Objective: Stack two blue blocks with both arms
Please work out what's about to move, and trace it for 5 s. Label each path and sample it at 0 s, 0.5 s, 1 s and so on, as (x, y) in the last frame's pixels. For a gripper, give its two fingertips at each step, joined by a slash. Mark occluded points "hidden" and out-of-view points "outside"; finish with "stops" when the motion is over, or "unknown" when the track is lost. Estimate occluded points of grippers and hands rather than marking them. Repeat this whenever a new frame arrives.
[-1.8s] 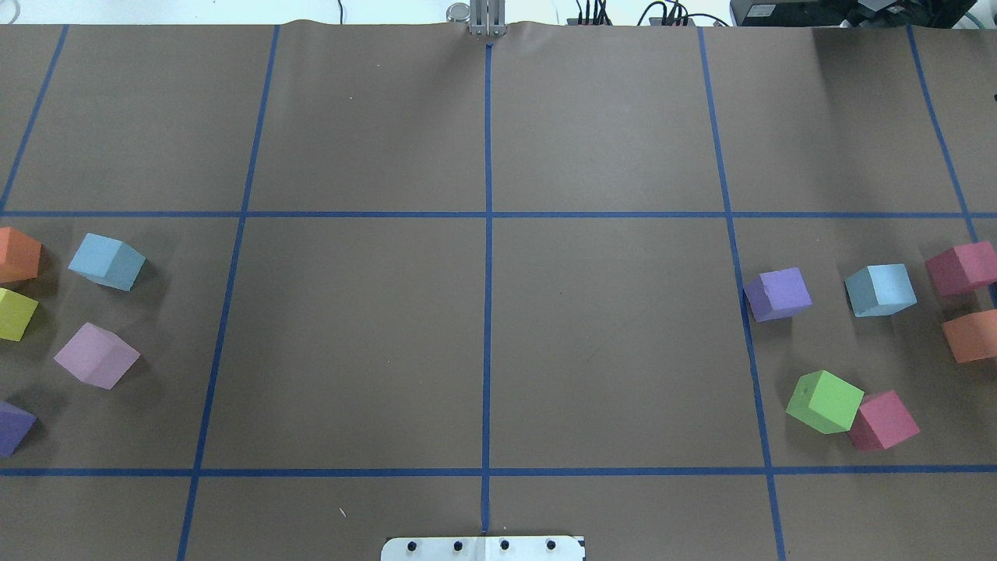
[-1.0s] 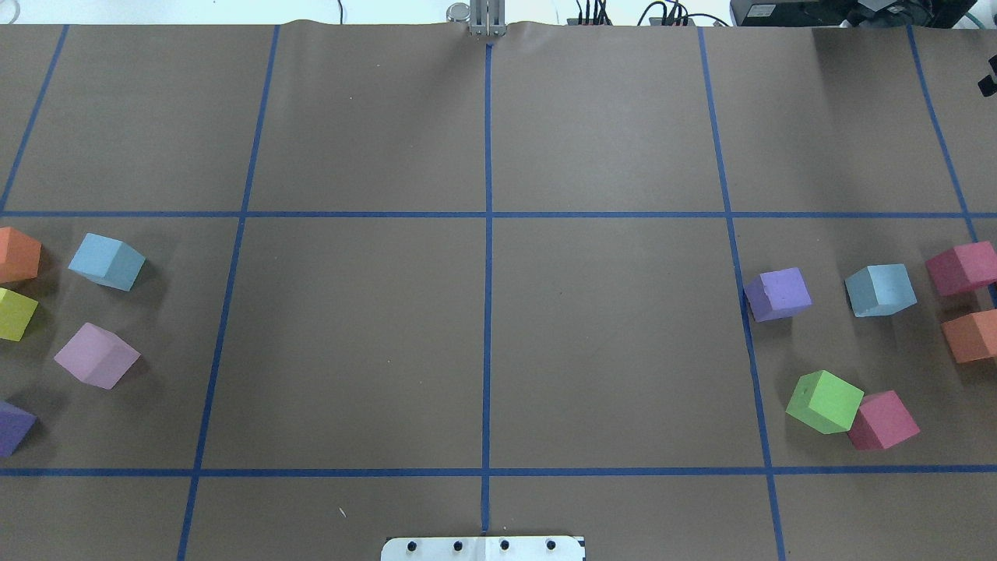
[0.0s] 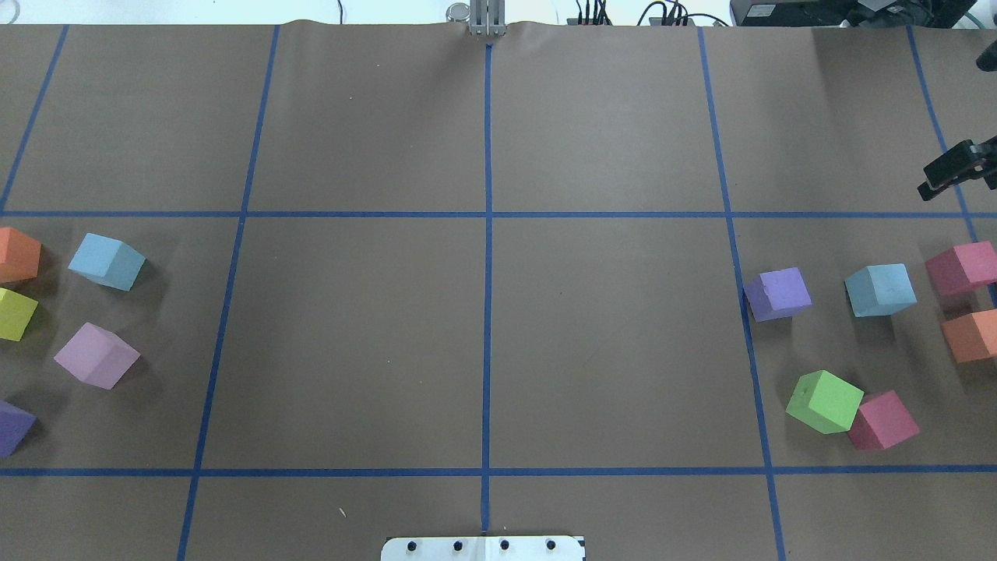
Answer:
light blue block: (880, 290) (880, 290) (880, 290) (880, 290) (880, 290) (880, 290) (880, 290) (877, 290) (868, 290) (860, 263) (830, 235)
robot's right gripper: (925, 193)/(986, 182) (900, 243)/(958, 233) (891, 270)/(946, 260) (863, 276)/(917, 268) (864, 281)/(918, 272) (862, 282)/(915, 273) (858, 285)/(910, 276) (843, 288)/(889, 282) (846, 288)/(878, 283) (842, 280)/(873, 275) (814, 219)/(847, 217)

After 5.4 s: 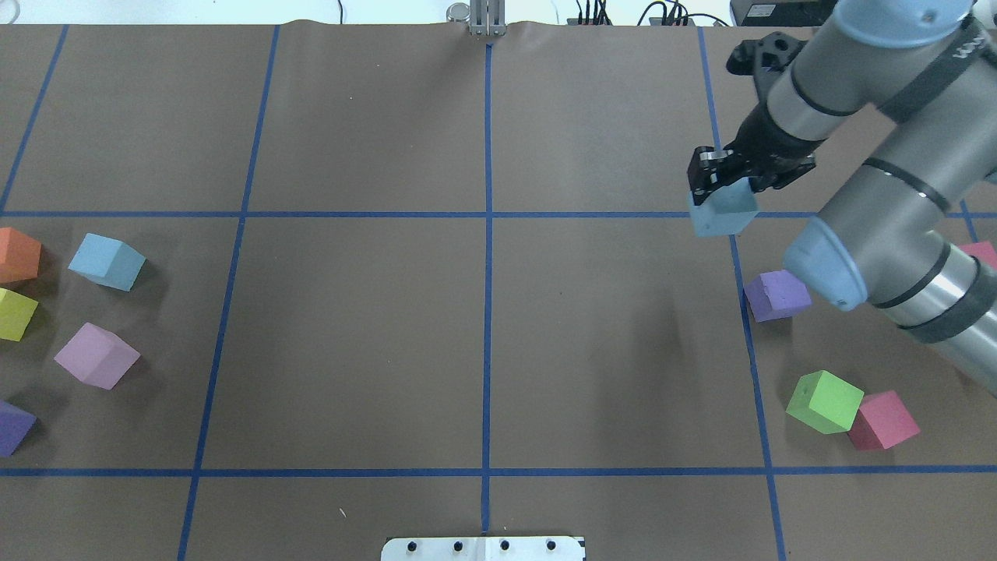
light blue block: (723, 207) (580, 246) (506, 265) (498, 269) (491, 273) stops
robot's left gripper: outside outside outside outside outside outside outside outside outside/(7, 123) (17, 129)/(70, 142) (42, 156)/(94, 170)
robot's right gripper: (695, 200)/(732, 199) (552, 238)/(590, 238) (483, 259)/(519, 259) (468, 265)/(502, 265) (471, 267)/(504, 267) (463, 269)/(508, 269) (458, 252)/(515, 253) (570, 136)/(629, 137) (798, 31)/(864, 26) (981, 3)/outside outside

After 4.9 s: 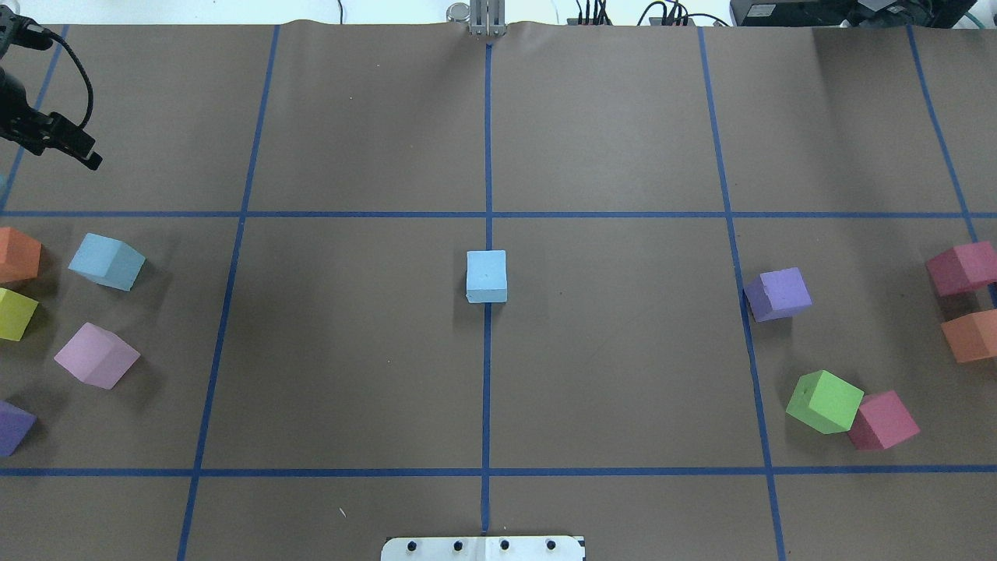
light blue block: (107, 262) (107, 262) (107, 262) (107, 262) (107, 262) (107, 262) (107, 262) (107, 262) (107, 262) (115, 265) (174, 221)
robot's left gripper: (43, 150)/(94, 164) (65, 193)/(115, 204) (70, 218)/(119, 228) (90, 229)/(139, 239) (93, 235)/(143, 246) (90, 250)/(140, 262) (86, 256)/(135, 268) (92, 261)/(129, 270) (98, 264)/(129, 272) (105, 266)/(135, 273) (160, 227)/(193, 232)

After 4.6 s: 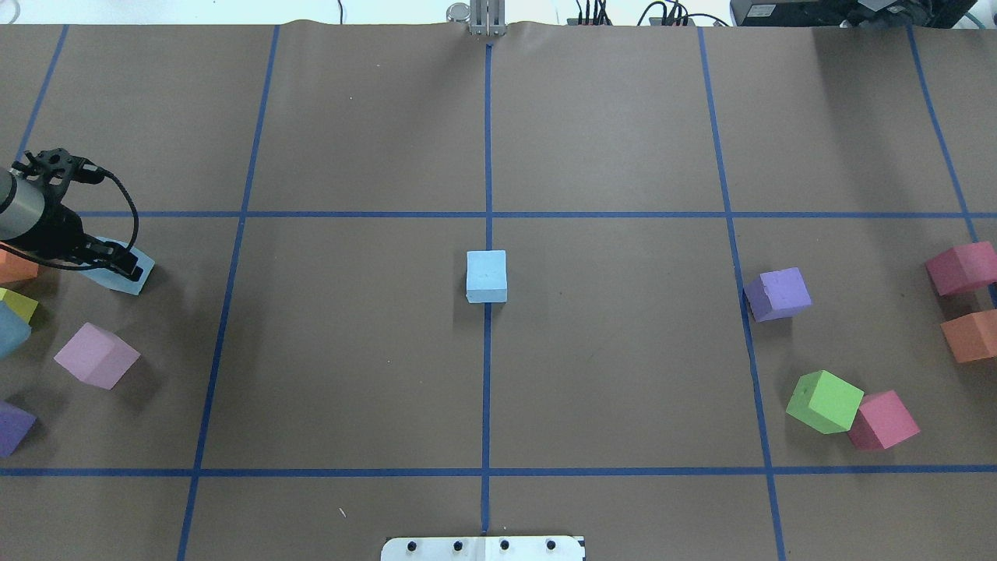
light blue block: (118, 266) (193, 205) (284, 203) (376, 207) (456, 212) (474, 222) (478, 244) (479, 254) (481, 259) stops
robot's left gripper: (110, 266)/(140, 273) (183, 207)/(218, 211) (289, 200)/(329, 198) (394, 221)/(435, 216) (439, 213)/(478, 207) (457, 227)/(494, 223) (465, 249)/(501, 248) (460, 256)/(497, 255) (464, 264)/(501, 263) stops

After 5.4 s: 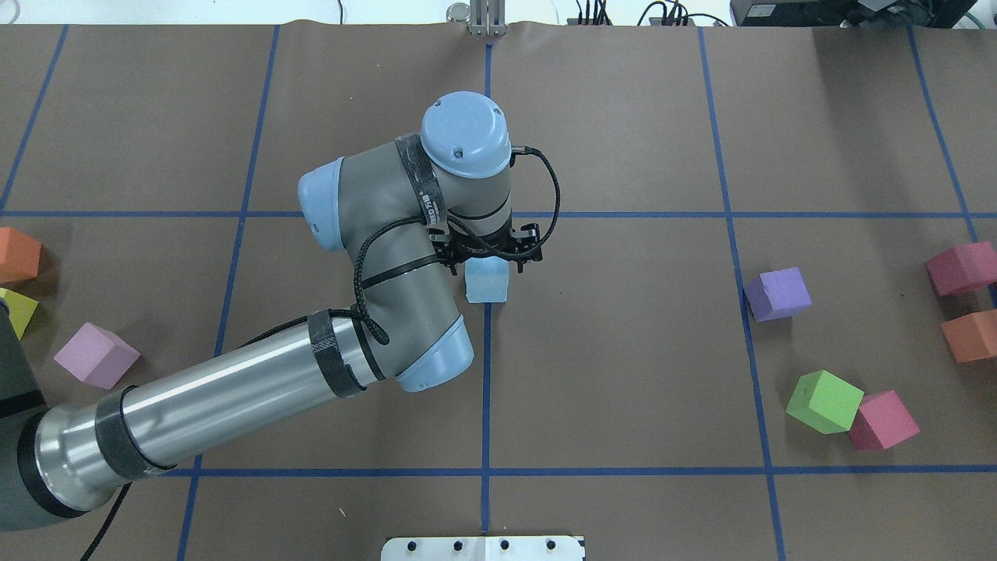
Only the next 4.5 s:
robot's left gripper: (459, 268)/(516, 266) (461, 250)/(523, 248) (343, 170)/(408, 166) (102, 119)/(165, 126) outside/(8, 138) outside outside outside outside outside

